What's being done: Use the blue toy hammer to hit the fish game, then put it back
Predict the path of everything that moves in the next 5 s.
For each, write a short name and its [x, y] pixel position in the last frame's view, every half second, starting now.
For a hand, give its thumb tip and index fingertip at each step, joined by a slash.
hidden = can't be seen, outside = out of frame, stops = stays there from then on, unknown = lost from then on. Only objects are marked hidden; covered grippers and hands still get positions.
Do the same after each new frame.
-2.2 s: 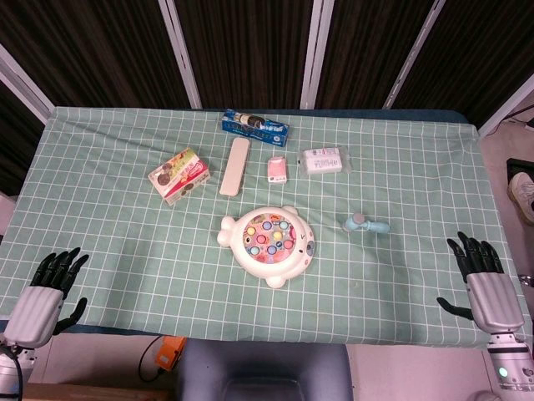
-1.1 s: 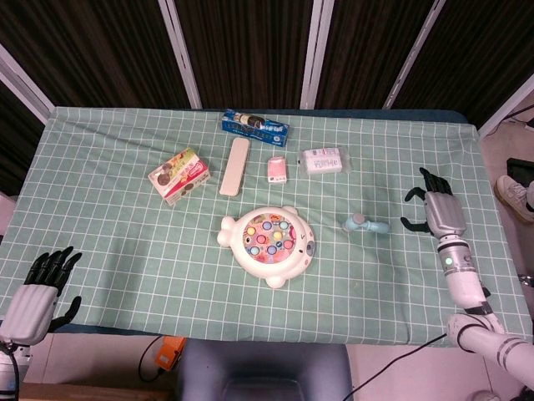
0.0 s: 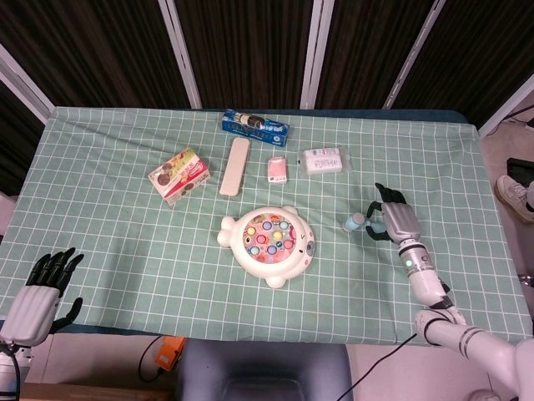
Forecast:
blue toy hammer: [365, 224] [365, 224] [365, 224] [365, 224] [365, 223] [365, 222] [365, 221] [361, 219] [340, 214] [311, 220] [290, 230]
left robot hand: [80, 299]/[83, 255] [80, 300]/[82, 255] [79, 300]/[81, 256] [78, 300]/[81, 256] [79, 300]/[81, 256] [79, 300]/[82, 256] [78, 300]/[81, 256] [77, 300]/[80, 256] [74, 301]/[76, 257] [71, 302]/[72, 257] [69, 302]/[70, 256]
right robot hand: [367, 227]/[368, 216] [363, 228]/[364, 216] [361, 229]/[364, 218] [362, 228]/[366, 219] [363, 227]/[367, 219] [364, 226]/[367, 219] [362, 226]/[366, 218] [358, 224]/[363, 217] [338, 220]/[345, 211] [310, 226]/[315, 215] [292, 237]/[291, 224]

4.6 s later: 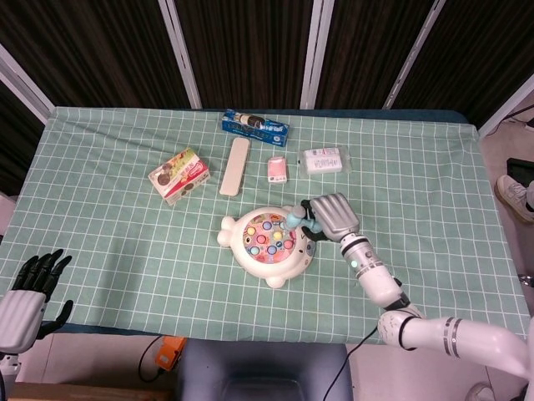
blue toy hammer: [304, 221] [287, 232] [288, 230] [291, 231] [298, 235] [317, 229] [366, 220] [389, 223] [392, 231] stops
right robot hand: [304, 228]/[309, 216] [289, 239]/[286, 226] [290, 237]/[287, 225] [294, 239]/[291, 227] [301, 244]/[298, 231] [318, 237]/[315, 224] [364, 226]/[366, 216] [385, 229]/[391, 220] [391, 239]/[392, 227] stops

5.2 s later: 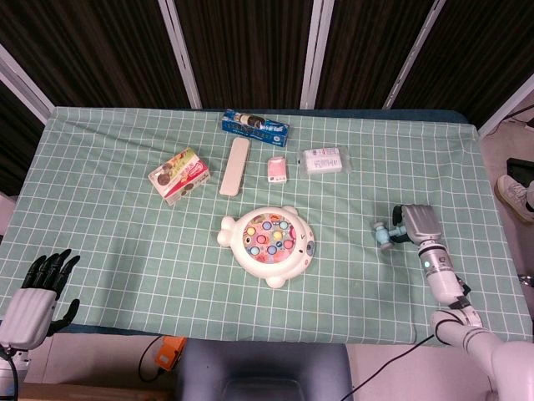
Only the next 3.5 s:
blue toy hammer: [393, 234] [389, 228] [386, 221] [389, 217] [391, 213] [390, 208] stops
right robot hand: [393, 238]/[395, 224] [388, 234]/[392, 220] [384, 226]/[389, 214] [387, 222]/[392, 208] [389, 218]/[395, 202] [390, 212]/[396, 194] [395, 213]/[401, 191] [400, 213]/[407, 187]

